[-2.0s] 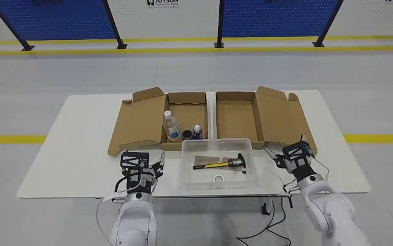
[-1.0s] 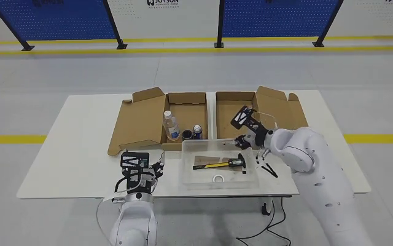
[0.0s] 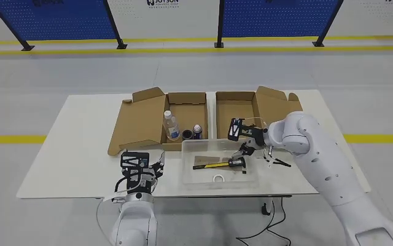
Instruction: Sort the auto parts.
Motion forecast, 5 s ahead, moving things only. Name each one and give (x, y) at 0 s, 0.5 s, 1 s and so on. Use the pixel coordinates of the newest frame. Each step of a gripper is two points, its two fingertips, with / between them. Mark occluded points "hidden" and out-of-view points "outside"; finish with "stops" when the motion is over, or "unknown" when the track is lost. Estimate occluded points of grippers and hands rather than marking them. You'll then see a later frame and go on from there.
black and yellow digital caliper: (222, 164) (222, 164) (222, 164) (222, 164) (222, 164) (221, 165) (218, 167) (213, 165) (207, 159) (205, 154) (208, 143)
right gripper: (232, 157)/(243, 140) (225, 166)/(235, 150) (225, 169)/(232, 154) (227, 169)/(232, 156) (229, 169)/(232, 158) (228, 169)/(231, 161) (226, 170)/(228, 163) (221, 168)/(223, 161) (215, 163)/(218, 157) (213, 161)/(216, 155) (213, 154)/(217, 149)

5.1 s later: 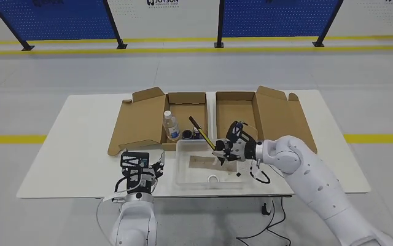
black and yellow digital caliper: (208, 140) (226, 125) (247, 108) (259, 100) (254, 106) (250, 112) (245, 119) (241, 126) stops
right gripper: (212, 153)/(217, 148) (228, 139)/(233, 134) (247, 120)/(253, 117) (256, 111)/(263, 109) (252, 116)/(258, 114) (247, 121)/(254, 119) (245, 122)/(256, 120) (244, 122)/(260, 119) (230, 141)/(241, 134) (216, 160)/(222, 149) (215, 175)/(219, 164)

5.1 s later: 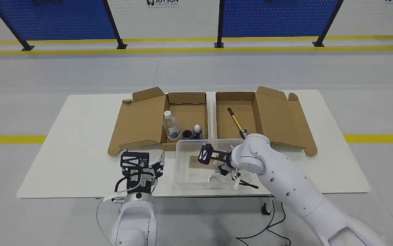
white tape roll: (213, 180) (213, 180) (213, 180) (214, 179) (213, 168) (221, 148) (228, 138) (234, 131) (238, 127) (237, 129) (236, 131)
right gripper: (215, 177)/(219, 167) (212, 180)/(216, 172) (210, 181)/(213, 175) (211, 180)/(213, 176) (210, 169)/(211, 165) (218, 147)/(221, 144) (226, 137)/(229, 134) (233, 129)/(236, 126) (237, 125)/(240, 122) (236, 127)/(240, 124) (234, 129)/(239, 126)

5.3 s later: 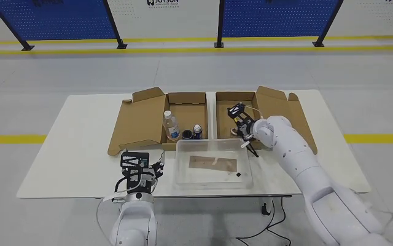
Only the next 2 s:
right gripper: (233, 130)/(238, 127) (230, 118)/(246, 111) (233, 106)/(261, 97) (247, 120)/(281, 108) (259, 138)/(296, 127)

